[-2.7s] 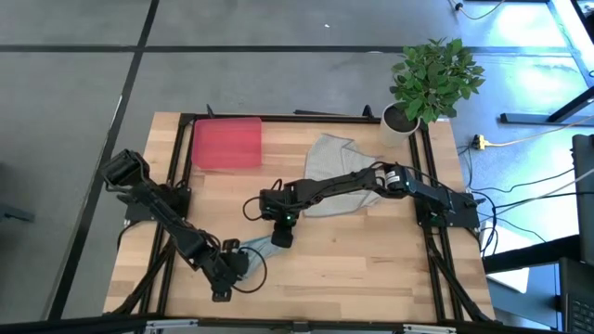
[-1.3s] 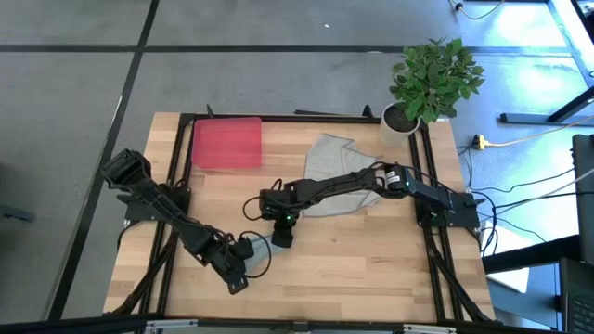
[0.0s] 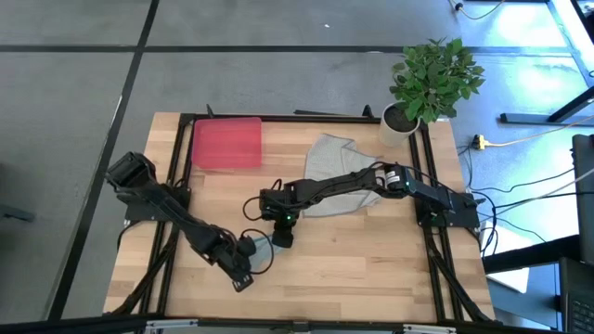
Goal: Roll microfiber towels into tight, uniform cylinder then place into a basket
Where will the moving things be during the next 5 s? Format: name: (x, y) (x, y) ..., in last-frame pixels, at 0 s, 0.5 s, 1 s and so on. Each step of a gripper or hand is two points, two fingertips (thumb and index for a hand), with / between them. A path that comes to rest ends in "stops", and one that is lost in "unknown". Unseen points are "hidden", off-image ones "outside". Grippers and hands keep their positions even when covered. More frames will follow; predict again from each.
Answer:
light blue microfiber towel: (258, 250) (258, 248) (258, 246) (258, 243) (259, 238) stops
robot's left gripper: (244, 269)/(246, 272) (245, 272)/(246, 272) (244, 268)/(244, 268) (242, 246)/(242, 246) (237, 234)/(237, 234) stops
robot's right gripper: (278, 233)/(278, 233) (278, 233)/(278, 233) (278, 233)/(278, 233) (278, 233)/(278, 233) (277, 233)/(277, 233) (277, 226)/(277, 226) (279, 231)/(280, 228) (280, 225)/(279, 218) (287, 235)/(285, 228) (300, 229)/(298, 222) (308, 218)/(307, 209)

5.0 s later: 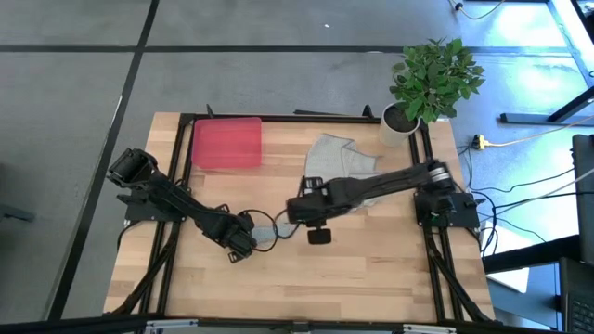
robot's left gripper: (236, 236)/(236, 236) (236, 236)/(236, 236) (235, 237)/(235, 237) (236, 238)/(236, 238) (236, 236)/(237, 239) (231, 230)/(236, 239) (247, 228)/(252, 243) (261, 226)/(265, 249) (260, 228)/(264, 250) (259, 227)/(264, 250) (260, 230)/(263, 245)
robot's right gripper: (308, 218)/(307, 209) (315, 225)/(313, 216) stops

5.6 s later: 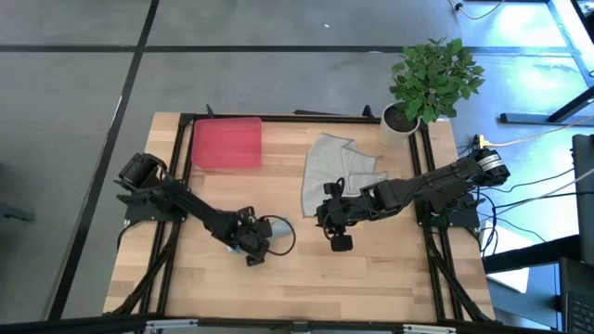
light blue microfiber towel: (260, 236) (256, 223) (243, 177) (235, 146) (232, 137) stops
human hand: outside outside outside outside (206, 332)/(183, 321) (212, 332)/(184, 311) (216, 331)/(186, 303) stops
robot's left gripper: (260, 236)/(260, 236) (260, 222)/(260, 222) (247, 171)/(247, 171) (233, 142)/(233, 143) (233, 136)/(233, 136) (231, 134)/(231, 135) (234, 132)/(234, 133) stops
robot's right gripper: (316, 226)/(315, 217) (316, 226)/(315, 217) (315, 226)/(314, 217) (308, 224)/(307, 215) (299, 196)/(300, 188) (296, 169)/(298, 160) (298, 163)/(300, 155) stops

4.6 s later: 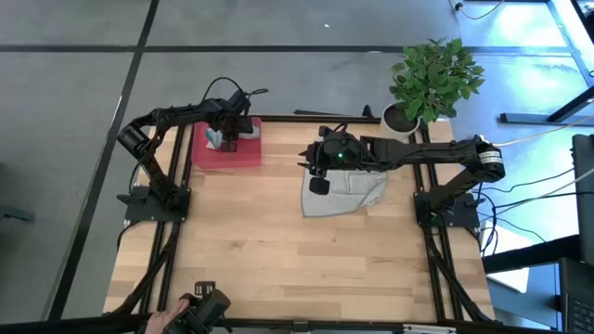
human hand: (216, 330)/(187, 301) (218, 330)/(187, 301) (230, 328)/(187, 301) (217, 324)/(187, 301) (216, 325)/(186, 293) (220, 332)/(184, 298) (213, 332)/(187, 314) (215, 332)/(189, 317) (216, 332)/(191, 319) outside outside
robot's left gripper: (235, 130)/(234, 135) (235, 129)/(235, 134) (235, 129)/(235, 134) (235, 129)/(235, 134) (235, 125)/(235, 138) (236, 119)/(237, 137) (237, 136)/(240, 153) (239, 138)/(244, 154) (241, 129)/(247, 145) (244, 140)/(246, 147) (243, 146)/(243, 146)

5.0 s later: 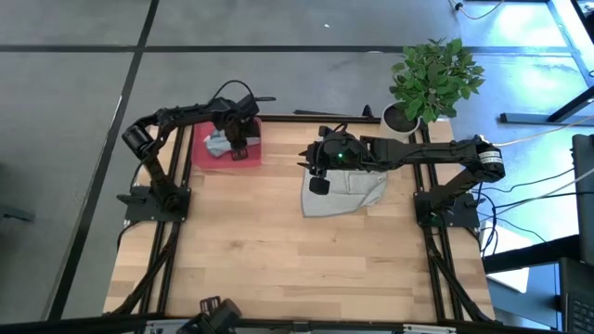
robot's left gripper: (243, 146)/(243, 146) (230, 144)/(230, 144) (229, 134)/(229, 134) (228, 141)/(228, 141) (218, 140)/(218, 140) (220, 131)/(220, 131) (219, 127)/(219, 127) (232, 131)/(232, 131) (221, 148)/(221, 148) (220, 133)/(220, 133) (221, 135)/(221, 135)

